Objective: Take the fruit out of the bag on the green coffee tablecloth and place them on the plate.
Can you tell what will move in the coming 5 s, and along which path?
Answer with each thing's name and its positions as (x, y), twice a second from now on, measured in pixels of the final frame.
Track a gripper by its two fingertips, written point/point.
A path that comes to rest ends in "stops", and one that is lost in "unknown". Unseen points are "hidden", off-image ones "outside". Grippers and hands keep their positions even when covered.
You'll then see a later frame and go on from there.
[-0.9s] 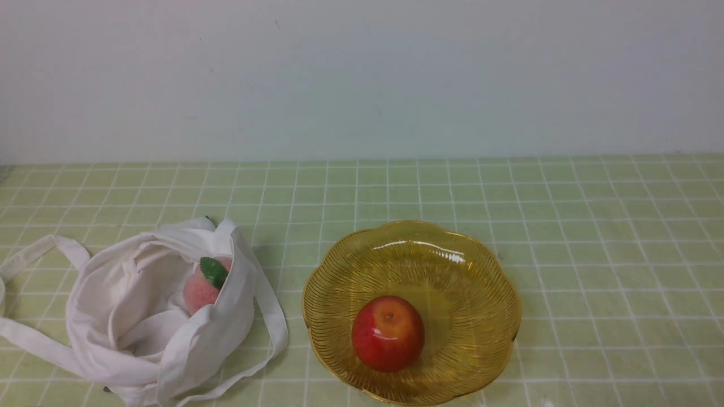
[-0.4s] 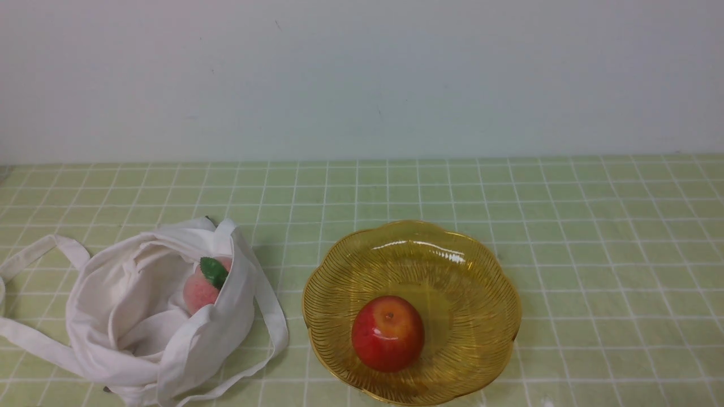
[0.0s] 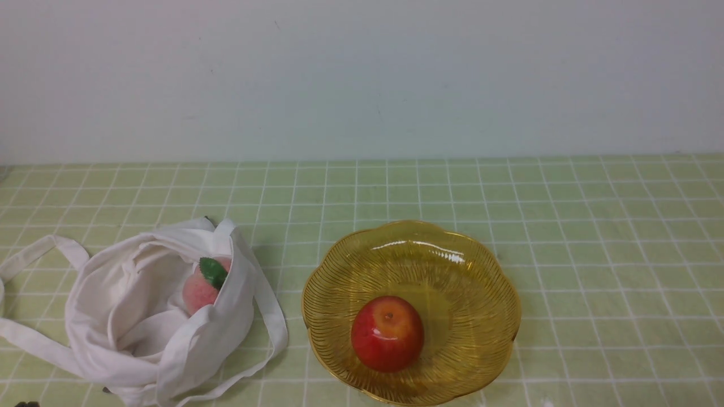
pink peach with green leaf: (210, 286) (210, 286) (210, 286) (210, 286) (210, 286) (210, 286) (212, 287) (213, 288) (214, 289) (195, 277) (222, 264)
robot's left gripper: outside outside (23, 323)/(23, 323) (142, 295)/(142, 295) (171, 252)/(194, 257) (177, 262)/(216, 267) (195, 279)/(233, 279) (187, 273)/(227, 275) (198, 283)/(233, 283) (167, 263)/(203, 271) (146, 204)/(181, 213)

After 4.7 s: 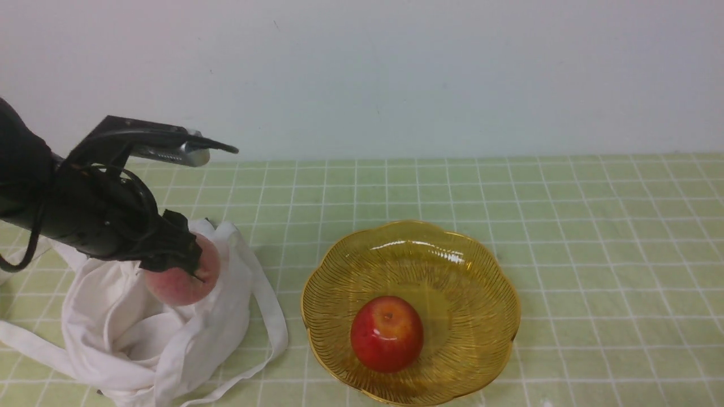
pink peach with green leaf: (182, 269) (249, 260) (316, 251) (354, 282) (349, 286) (356, 280) stops
robot's left gripper: (156, 248)/(192, 257) (200, 207)/(235, 217) (317, 240)/(348, 254) (336, 240)/(375, 254) (318, 197)/(364, 215) (156, 116)/(156, 116) (6, 264)/(6, 264) outside outside outside outside

